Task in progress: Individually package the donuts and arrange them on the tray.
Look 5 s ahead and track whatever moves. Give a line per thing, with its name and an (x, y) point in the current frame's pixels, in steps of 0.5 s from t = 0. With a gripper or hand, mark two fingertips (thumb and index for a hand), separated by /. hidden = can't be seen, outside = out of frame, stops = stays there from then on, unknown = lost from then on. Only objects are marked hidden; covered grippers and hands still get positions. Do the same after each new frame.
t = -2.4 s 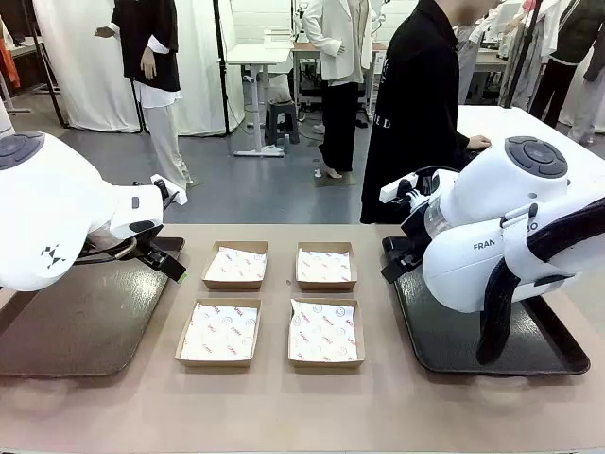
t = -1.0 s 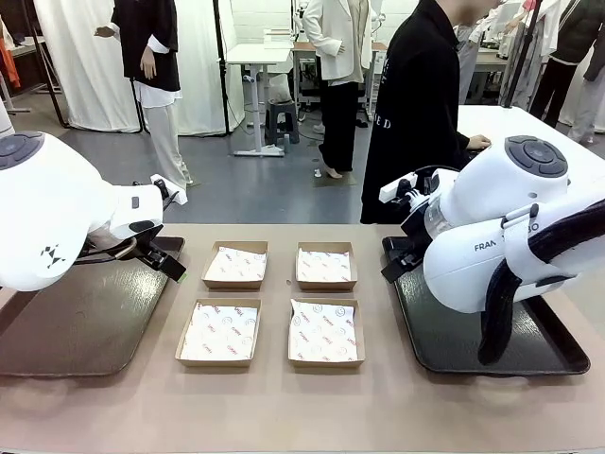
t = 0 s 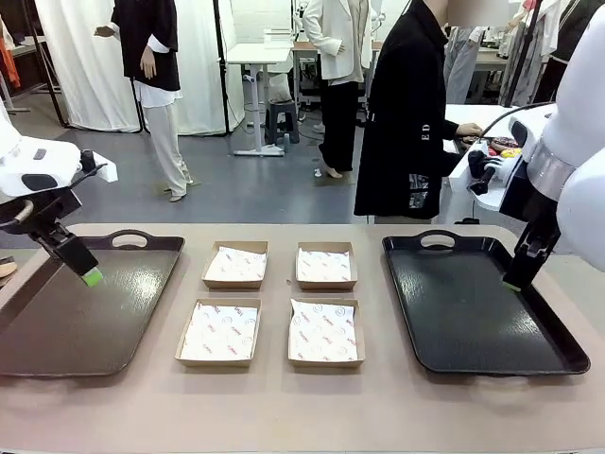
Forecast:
small black serving tray: (499, 154) (478, 158) (452, 163) (383, 158) (338, 156) (315, 164) (306, 180) (285, 184) (275, 189) (270, 190) (276, 186)
red glazed donut: (485, 151) (453, 151) (421, 151) (355, 144) (314, 139) (297, 147) (287, 159) (263, 164) (251, 168) (245, 170) (252, 167)
chocolate sprinkle donut: (506, 145) (472, 145) (444, 148) (386, 145) (350, 141) (334, 151) (327, 164) (307, 168) (297, 171) (291, 171) (297, 168)
yellow sprinkle donut: (514, 154) (485, 159) (450, 164) (372, 157) (320, 153) (291, 161) (279, 176) (258, 184) (247, 189) (242, 191) (248, 186)
dark donut with white drizzle: hidden (491, 152) (474, 157) (406, 155) (360, 153) (335, 164) (327, 180) (310, 186) (301, 189) (296, 189) (302, 185)
hand on the left: outside (435, 155)/(435, 166) (409, 155)/(407, 167) (335, 145)/(330, 156) (287, 138)/(281, 149) (265, 144)/(257, 154) (251, 155)/(243, 165) (223, 161)/(216, 173) (210, 169)/(203, 179) (203, 171)/(197, 182) (210, 168)/(204, 178)
hand on the right: (473, 135)/(482, 133) (477, 139)/(486, 139) (474, 144)/(481, 146) (419, 145)/(427, 149) (385, 146)/(395, 153) (370, 157)/(381, 169) (364, 171)/(377, 184) (348, 172)/(361, 187) (340, 170)/(352, 187) (335, 168)/(348, 186) (339, 168)/(353, 183)
robot's left gripper: (94, 282)/(66, 257) (97, 283)/(69, 263) (68, 252)/(59, 270) (32, 236)/(37, 272) (2, 245)/(8, 284) stops
robot's right gripper: (536, 240)/(511, 285) (527, 249)/(500, 282) (561, 261)/(556, 253) (573, 293)/(585, 259) outside outside stops

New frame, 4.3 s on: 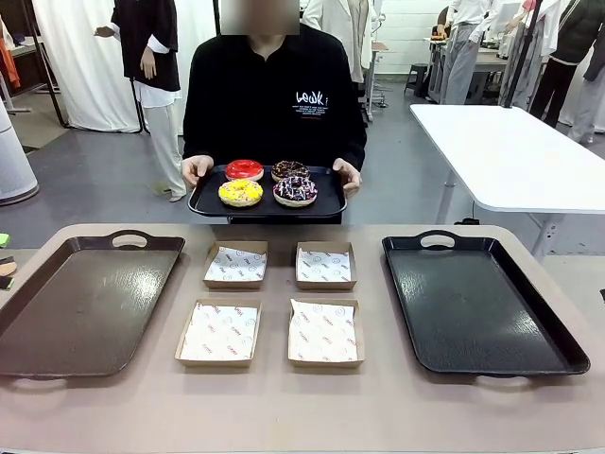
small black serving tray: (268, 192) (272, 188) (286, 183) (295, 179) (298, 178) stops
red glazed donut: (244, 171) (248, 168) (261, 164) (272, 161) (274, 160) stops
chocolate sprinkle donut: (290, 172) (293, 169) (306, 166) (314, 163) (316, 162) stops
yellow sprinkle donut: (240, 193) (244, 188) (259, 183) (269, 179) (272, 176) stops
dark donut with white drizzle: (295, 191) (298, 187) (312, 182) (320, 178) (323, 176) stops
hand on the left: (201, 173)/(195, 184) (205, 169)/(199, 180) (220, 168)/(215, 177) (232, 169)/(225, 175) (236, 169)/(228, 176) (238, 169)/(229, 177) stops
hand on the right: (335, 168)/(347, 187) (336, 168)/(349, 185) (347, 169)/(361, 181) (356, 171)/(368, 179) stops
robot's right gripper: outside outside outside (571, 287)/(567, 254) (472, 266)/(435, 245) (416, 292)/(374, 280) (405, 314)/(361, 306) (404, 313)/(361, 306) (404, 320)/(358, 316) (396, 324)/(347, 322) (376, 332)/(329, 328)

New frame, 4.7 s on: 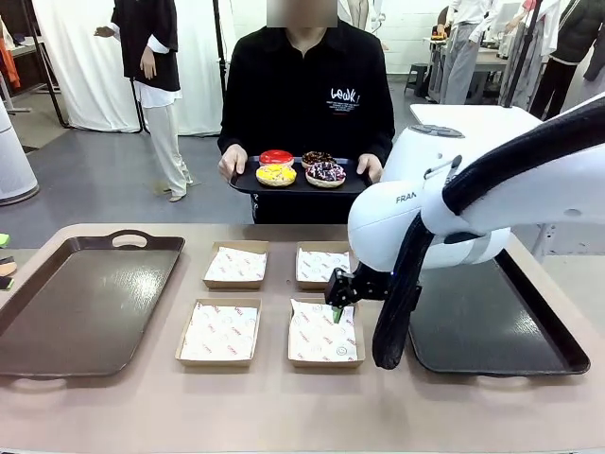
paper-lined cardboard box: (326, 333) (326, 335) (327, 337) (327, 339) (316, 329) (313, 248) (317, 221) (322, 213) (328, 211) stops
red glazed donut: (276, 159) (277, 159) (277, 160) (278, 160) (276, 159) (276, 158) (276, 160) (277, 162) (275, 146) (292, 162) (324, 205)
hand on the left: (240, 172)/(231, 178) (241, 172)/(231, 178) (241, 172)/(232, 178) (242, 171)/(233, 178) (240, 171)/(231, 177) (241, 170)/(231, 176) (260, 166)/(251, 173) (284, 160)/(276, 169) (290, 141)/(283, 151) (310, 156)/(301, 168) (346, 200)/(336, 215)
robot's right gripper: (386, 324)/(338, 319) (373, 335)/(333, 334) (370, 332)/(345, 333) (359, 335)/(356, 335) (352, 326)/(351, 326) (349, 241)/(348, 241) (354, 201)/(354, 200) (351, 198)/(351, 198) (363, 201)/(363, 201) stops

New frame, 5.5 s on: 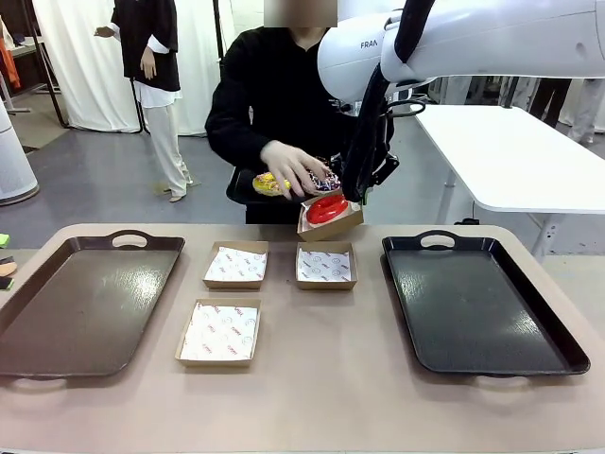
paper-lined cardboard box: (330, 214) (330, 214) (330, 214) (395, 232) (419, 274) (445, 299) (441, 301) (439, 302) (439, 302) (447, 305) (470, 312)
small black serving tray: (298, 183) (296, 184) (285, 182) (278, 185) (289, 181) (302, 178) stops
red glazed donut: (327, 210) (327, 210) (327, 210) (389, 230) (413, 272) (440, 298) (435, 299) (433, 300) (433, 300) (441, 303) (461, 312)
chocolate sprinkle donut: (315, 166) (311, 168) (302, 167) (296, 169) (305, 166) (318, 164) stops
yellow sprinkle donut: (271, 184) (269, 184) (261, 182) (252, 185) (263, 180) (277, 177) stops
dark donut with white drizzle: (321, 182) (320, 183) (310, 181) (302, 184) (313, 179) (327, 177) stops
hand on the left: (329, 172)/(315, 191) (230, 170)/(224, 184) (224, 172)/(216, 178) (217, 174)/(208, 181) (227, 169)/(218, 177) (241, 166)/(231, 173) (245, 162)/(234, 170) stops
hand on the right: outside outside outside (337, 184)/(349, 186) (348, 181)/(359, 183) (360, 179)/(372, 181) (363, 174)/(374, 179) (364, 172)/(375, 178) (362, 173)/(375, 179) (359, 174)/(373, 180) (357, 173)/(372, 180)
robot's left gripper: (5, 246)/(10, 285) (5, 246)/(10, 285) (6, 246)/(10, 285) (39, 210)/(24, 246) (126, 221)/(86, 243) (163, 255)/(116, 262) (196, 288)/(148, 291) (207, 321)/(159, 320) (207, 321)/(160, 320) (207, 322)/(160, 321) (213, 333)/(165, 330)
robot's right gripper: (362, 203)/(362, 203) (362, 203)/(362, 203) (363, 202)/(363, 202) (428, 222)/(428, 222) (455, 277)/(455, 277) (483, 295)/(482, 295) (476, 295)/(476, 295) (476, 295)/(476, 295) (476, 295)/(476, 295) (478, 296)/(477, 296) (506, 304)/(506, 304)

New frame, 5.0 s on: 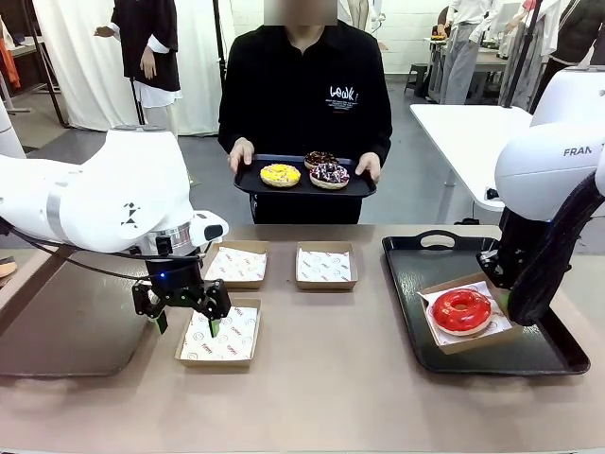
paper-lined cardboard box: (470, 312) (465, 318) (457, 314) (455, 315) (455, 316) (455, 316) (454, 317) (457, 327) (458, 333) stops
paper-lined cardboard box: (220, 332) (220, 332) (220, 332) (220, 332) (220, 332) (220, 332) (220, 332) (220, 332) (216, 332) (216, 333) (222, 316)
red glazed donut: (461, 312) (457, 318) (448, 313) (447, 315) (446, 316) (446, 316) (446, 317) (451, 327) (453, 333) stops
hand on the right: (357, 173)/(372, 180) (358, 171)/(374, 178) (358, 171)/(374, 178) (359, 172)/(375, 178) (360, 173)/(375, 179) (360, 174)/(375, 180) (362, 174)/(376, 181) (367, 173)/(377, 180) stops
robot's left gripper: (213, 333)/(165, 330) (215, 337)/(168, 331) (216, 335)/(169, 330) (216, 335)/(170, 329) (213, 334)/(167, 328) (211, 327)/(165, 324) (211, 327)/(166, 325) (194, 330)/(185, 330) (196, 332)/(183, 331) (190, 331)/(190, 331) (191, 316)/(191, 316)
robot's right gripper: (506, 304)/(506, 304) (502, 310)/(501, 310) (491, 308)/(491, 308) (490, 310)/(489, 310) (489, 311)/(489, 311) (489, 311)/(489, 311) (489, 311)/(489, 311) (509, 314)/(471, 310) (516, 312)/(465, 308) (517, 310)/(464, 305) (524, 284)/(476, 269)

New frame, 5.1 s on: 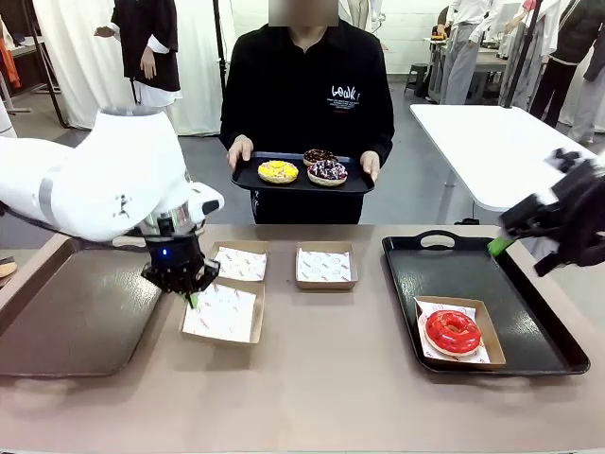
paper-lined cardboard box: (223, 311) (231, 272) (236, 250) (240, 232) (241, 228) (241, 228) (241, 228) (242, 231) (242, 231) (237, 233) (211, 244)
small black serving tray: (302, 173) (302, 174) (301, 178) (301, 183) (303, 182) (305, 181) (310, 184) (310, 184) (306, 180) (295, 180) (296, 179)
chocolate sprinkle donut: (320, 158) (320, 158) (319, 162) (319, 165) (302, 163) (282, 159) (250, 219) (248, 228) (248, 226) (243, 228) (222, 240)
yellow sprinkle donut: (278, 171) (277, 173) (276, 179) (276, 184) (278, 184) (281, 182) (285, 184) (285, 185) (280, 180) (270, 179) (270, 178)
dark donut with white drizzle: (327, 172) (326, 173) (325, 177) (324, 182) (326, 181) (329, 180) (334, 183) (334, 183) (329, 179) (319, 178) (320, 177)
hand on the left: (246, 159)/(233, 167) (243, 158)/(232, 170) (281, 160)/(269, 171) (328, 164)/(321, 171) (322, 164)/(314, 169) (302, 163)/(292, 166) (282, 224)/(261, 235) (271, 208)/(251, 224) (229, 165)/(221, 170) (228, 170)/(221, 174) (228, 169)/(223, 176)
robot's left gripper: (192, 307)/(192, 307) (200, 266)/(199, 266) (204, 229)/(204, 229) (210, 223)/(209, 223) stops
robot's right gripper: (534, 276)/(490, 256) outside/(596, 254) outside outside outside outside outside outside outside outside outside

